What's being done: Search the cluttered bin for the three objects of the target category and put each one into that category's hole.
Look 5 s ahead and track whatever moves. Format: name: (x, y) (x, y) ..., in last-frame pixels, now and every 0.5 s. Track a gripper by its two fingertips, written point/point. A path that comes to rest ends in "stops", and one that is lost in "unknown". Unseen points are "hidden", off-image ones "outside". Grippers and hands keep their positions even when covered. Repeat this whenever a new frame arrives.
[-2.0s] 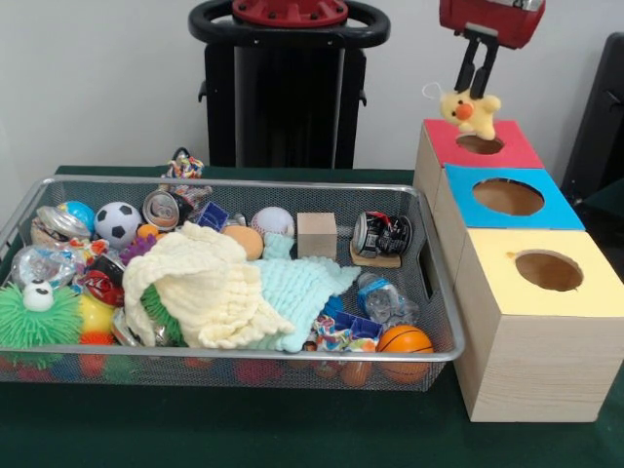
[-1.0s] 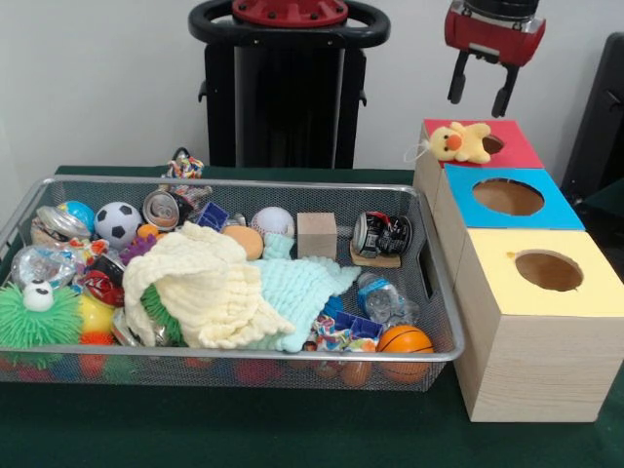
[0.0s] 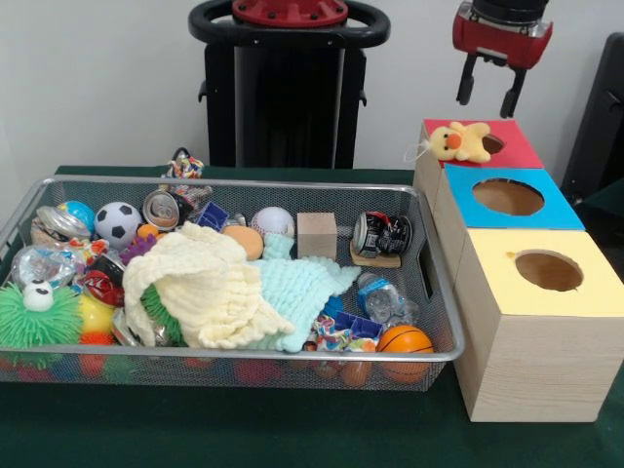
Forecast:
yellow plush duck: (460, 142) (457, 145) (451, 149) (422, 153) (362, 210) (352, 228) stops
gripper: (494, 111)/(462, 101) (461, 117)/(430, 106) (426, 149)/(396, 137) (427, 182)/(397, 172) (421, 177)/(421, 177) (421, 177)/(421, 177) (415, 173)/(389, 164) (357, 197)/(327, 186) (334, 227)/(301, 216) (336, 231)/(303, 220) (351, 229)/(320, 220)

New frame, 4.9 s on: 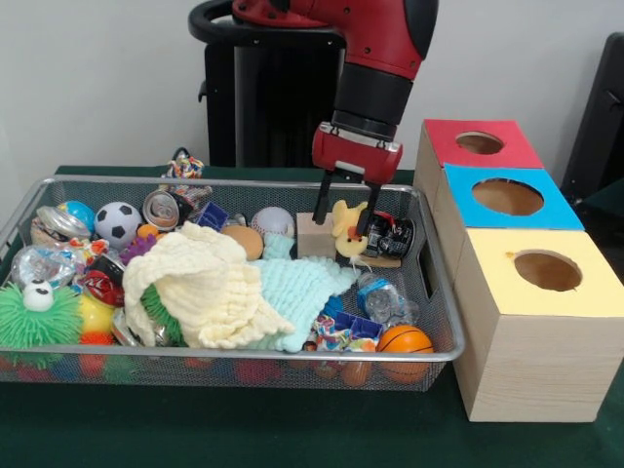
yellow plush duck: (351, 228) (351, 228) (352, 225) (351, 228) (350, 224) (352, 208) (381, 134) (400, 113) (453, 106) (492, 97) (488, 82)
crushed black can: (386, 235) (386, 235) (386, 235) (384, 234) (382, 230) (385, 223) (375, 247) (386, 248) stops
gripper: (349, 230)/(317, 220) (359, 226)/(328, 218) (362, 225)/(333, 217) (359, 225)/(336, 219) (344, 222)/(344, 222) (350, 192)/(350, 192) (380, 127)/(380, 127) (402, 101)/(402, 101) (452, 95)/(452, 95) (491, 87)/(491, 87) (486, 71)/(486, 71)

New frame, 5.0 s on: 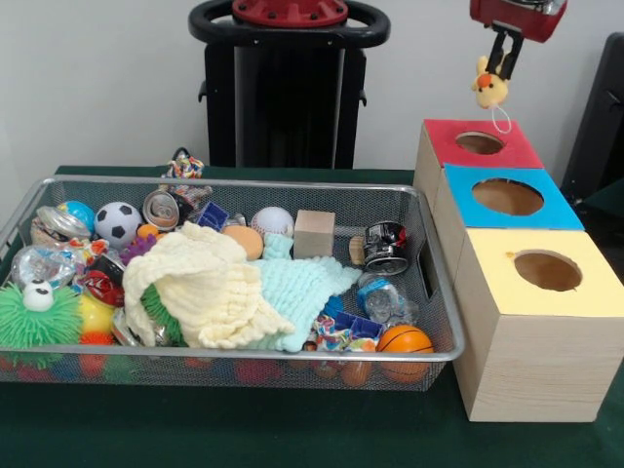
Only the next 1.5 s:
yellow plush duck: (490, 82) (471, 82) (465, 103) (462, 114)
gripper: (492, 75)/(492, 75) (474, 70)/(474, 70) (459, 98)/(459, 98) (466, 114)/(466, 114)

